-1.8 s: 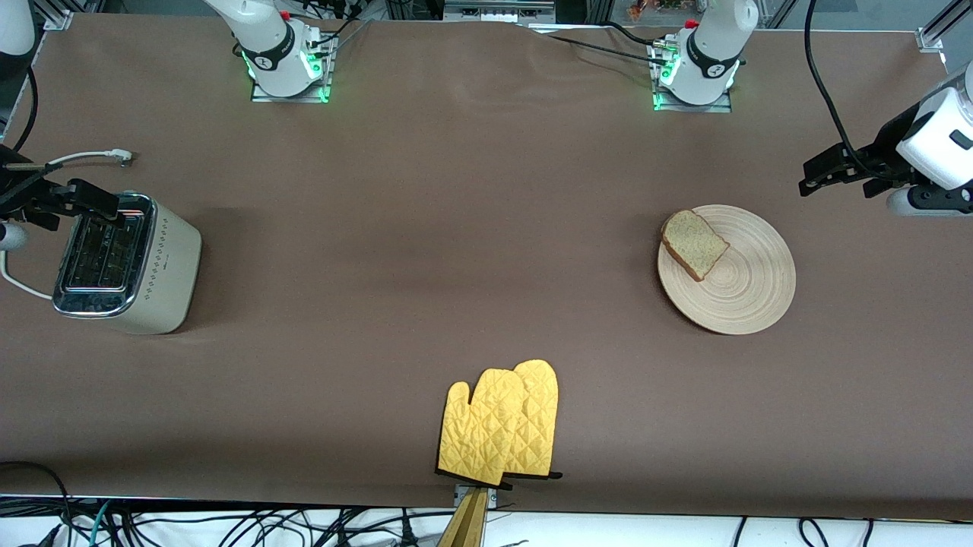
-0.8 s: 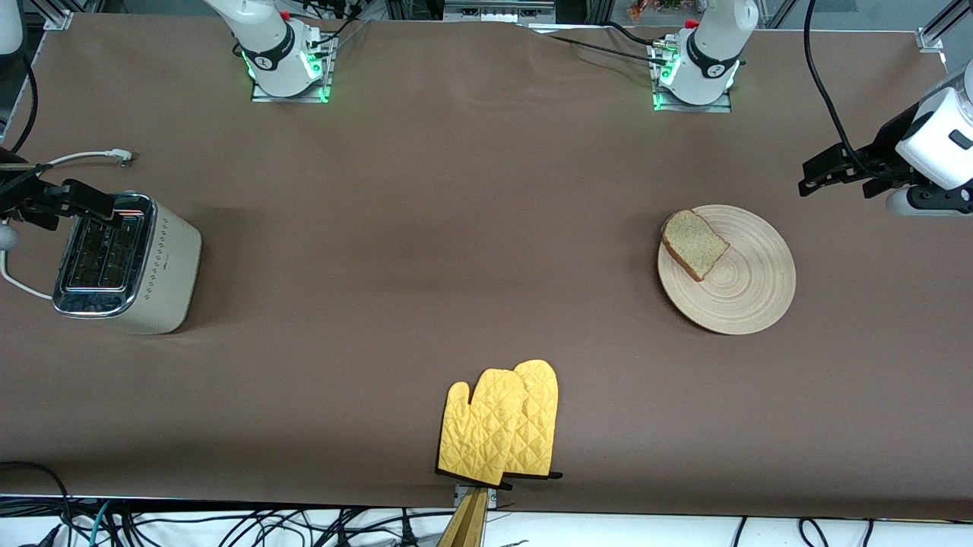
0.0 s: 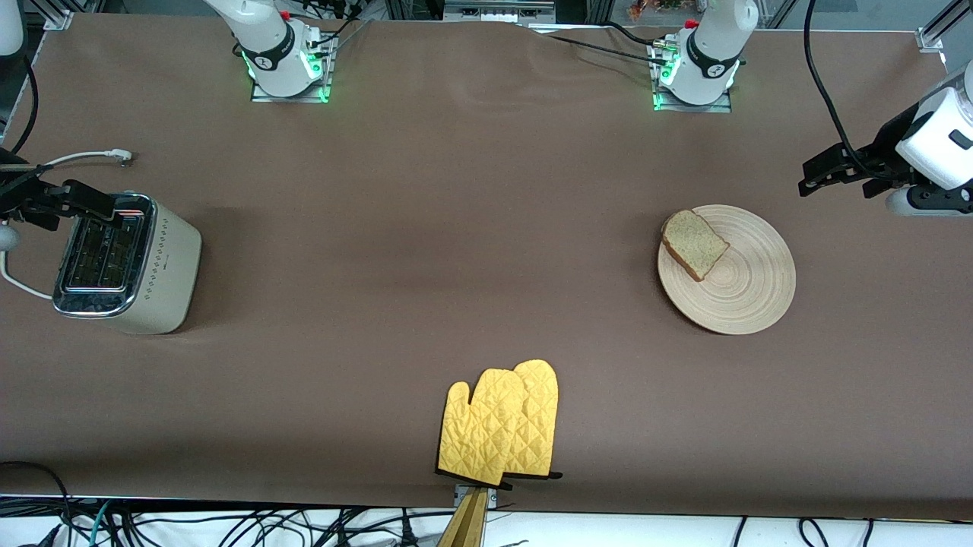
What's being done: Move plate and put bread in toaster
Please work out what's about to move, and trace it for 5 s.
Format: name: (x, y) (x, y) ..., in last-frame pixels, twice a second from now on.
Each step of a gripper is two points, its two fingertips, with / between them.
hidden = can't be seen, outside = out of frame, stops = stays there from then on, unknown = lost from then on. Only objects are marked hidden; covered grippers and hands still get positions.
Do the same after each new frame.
robot's left gripper: (803, 190)/(862, 191) (803, 190)/(862, 191) (803, 190)/(862, 191) (803, 190)/(862, 191) (803, 190)/(862, 191) (804, 190)/(863, 191) (804, 190)/(863, 191) (803, 194)/(861, 194) (818, 208)/(875, 207) (825, 233)/(880, 228) (815, 243)/(868, 239)

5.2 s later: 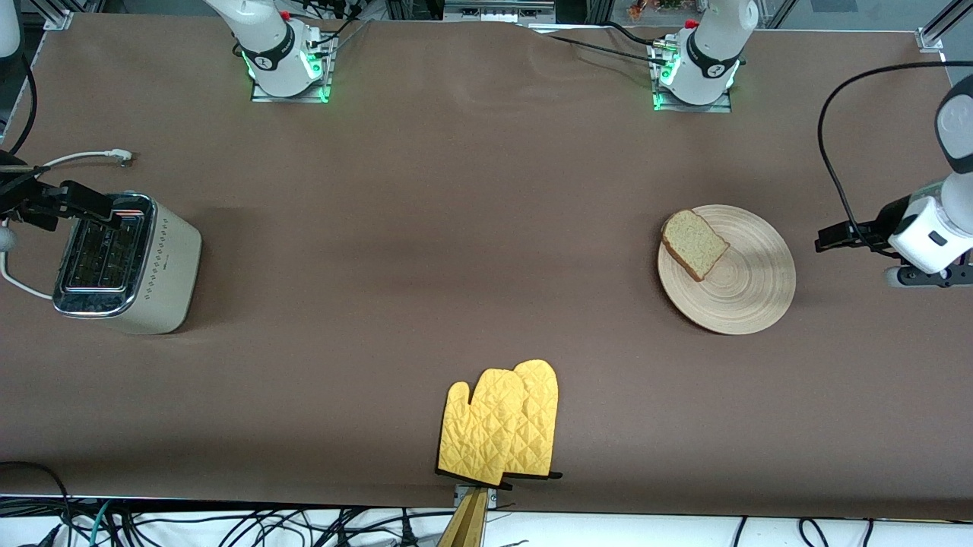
robot's left gripper: (819, 246)/(869, 245) (805, 259)/(841, 266) (778, 272)/(804, 286) (770, 268)/(789, 281) (759, 260)/(774, 271) (759, 259)/(773, 269) (764, 259)/(773, 265) (765, 259)/(769, 262) (765, 258)/(767, 260) (765, 256)/(767, 258) (760, 249)/(761, 251)

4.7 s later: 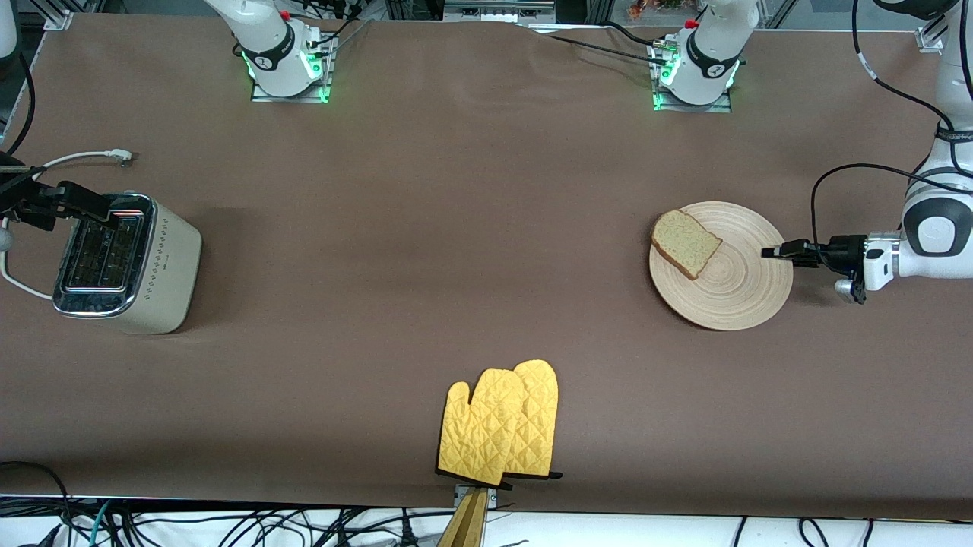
round wooden plate: (721, 264) (711, 267) (692, 271) (616, 270) (523, 264) (472, 259) stops
slice of bread: (686, 243) (675, 245) (656, 249) (583, 246) (491, 240) (441, 239) stops
robot's left gripper: (763, 253)/(765, 255) (757, 248)/(758, 250) (741, 254)/(741, 255) (667, 258)/(667, 259) (563, 252)/(565, 254) (511, 242)/(513, 244) (514, 245)/(517, 246) (515, 246)/(524, 249) (567, 260)/(577, 264) (654, 252)/(675, 264) (720, 219)/(761, 233)
robot's right gripper: (55, 225)/(114, 225) (54, 225)/(112, 225) (54, 225)/(112, 225) (53, 225)/(112, 225) (53, 225)/(112, 225) (53, 225)/(112, 225) (53, 225)/(112, 225) (56, 226)/(114, 226) (72, 233)/(128, 232) (85, 240)/(138, 240) (126, 238)/(173, 244)

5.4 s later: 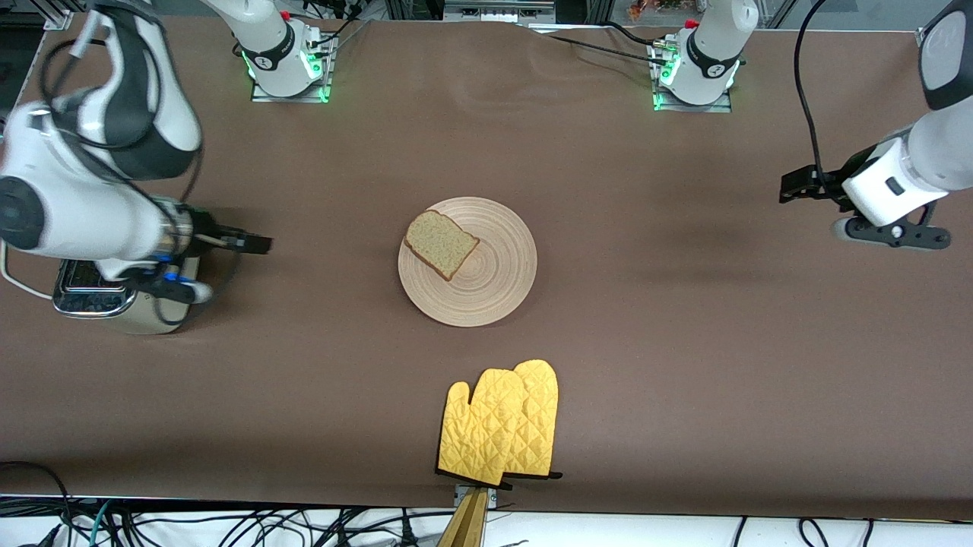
robot's left gripper: (784, 196)/(839, 204) (798, 190)/(857, 195) (790, 187)/(848, 191) (798, 187)/(856, 187) (811, 186)/(872, 188) (816, 189)/(877, 191) (813, 195)/(873, 197) stops
robot's right gripper: (218, 232)/(263, 244) (337, 232)/(374, 252) (377, 223)/(410, 245) (387, 224)/(419, 245) (400, 226)/(431, 247) (402, 225)/(433, 246) (402, 221)/(434, 243) (408, 213)/(441, 234) stops

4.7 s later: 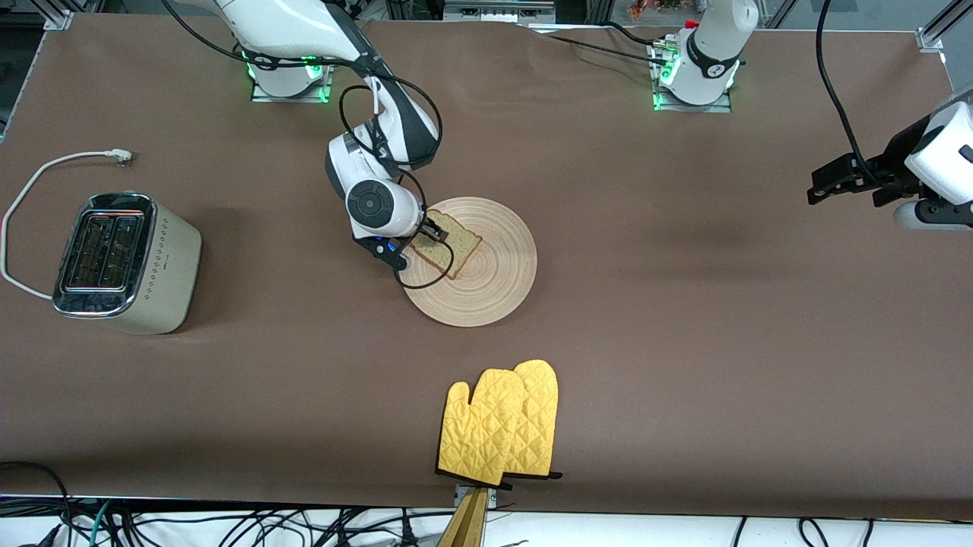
slice of bread: (445, 243) (443, 243) (441, 243) (442, 249) (391, 254) (302, 239) (172, 218) (96, 232) (73, 244) (55, 249) (54, 253)
robot's right gripper: (405, 209)/(437, 231) (409, 216)/(433, 231) (418, 222)/(424, 226) (420, 230)/(422, 231) (381, 238)/(383, 239) (279, 217)/(282, 218) (132, 198)/(136, 198) (50, 207)/(54, 207) (21, 223)/(25, 223) outside/(4, 231) outside/(1, 236)

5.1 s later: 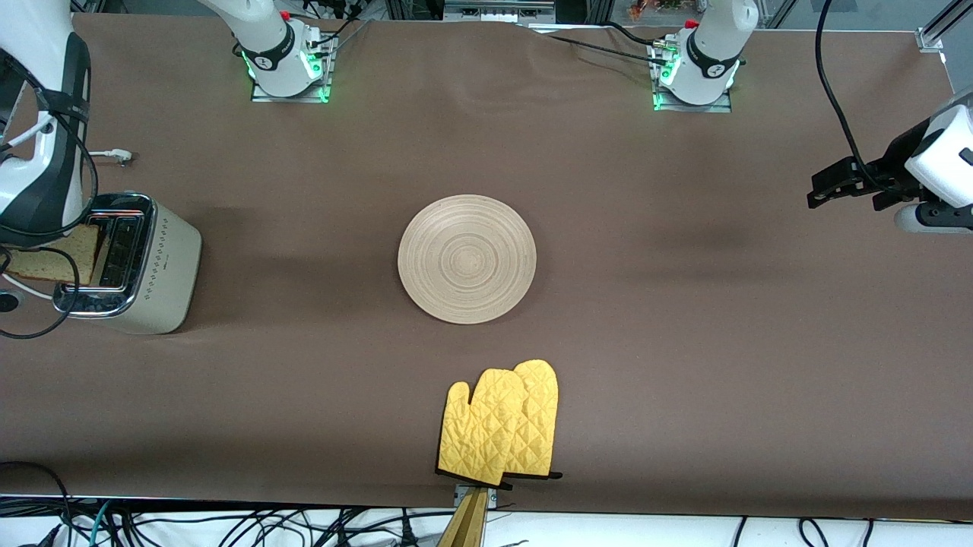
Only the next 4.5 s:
slice of bread: (55, 254) (68, 257) (78, 258) (91, 261) (78, 257) (75, 257) (75, 256) (76, 255) (78, 255) (84, 255)
robot's right gripper: (3, 239)/(7, 239) (27, 251)/(31, 251) (61, 259)/(65, 259) (96, 267)/(99, 267) (72, 260)/(76, 260) (63, 254)/(66, 254) (54, 256)/(77, 256) (23, 263)/(84, 263) (19, 253)/(77, 253) (89, 261)/(146, 251)

